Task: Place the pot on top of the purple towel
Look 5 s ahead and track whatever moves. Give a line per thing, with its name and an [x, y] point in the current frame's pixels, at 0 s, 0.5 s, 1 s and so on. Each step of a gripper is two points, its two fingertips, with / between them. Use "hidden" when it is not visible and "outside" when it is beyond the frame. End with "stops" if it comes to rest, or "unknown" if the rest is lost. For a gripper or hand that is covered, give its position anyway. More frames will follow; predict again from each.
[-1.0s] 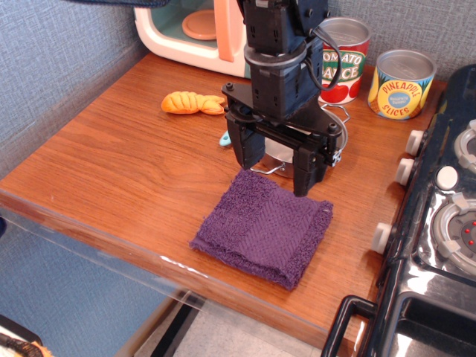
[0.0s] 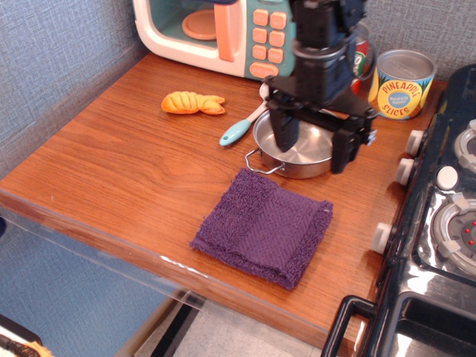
steel pot with two handles: [300, 142] [300, 142] [300, 142] [299, 141] [295, 138] [268, 143] [246, 181] [252, 195] [257, 209] [261, 210] [262, 210]
black robot gripper: [285, 150]/[337, 172] [304, 147]/[356, 165] [306, 161]/[358, 175] [319, 162]/[343, 172] [324, 158]/[337, 164] [303, 159]/[317, 165] [287, 196]/[302, 203] [289, 215]/[303, 221] [291, 233]/[305, 239] [295, 223]/[337, 238] [271, 166]/[337, 185]

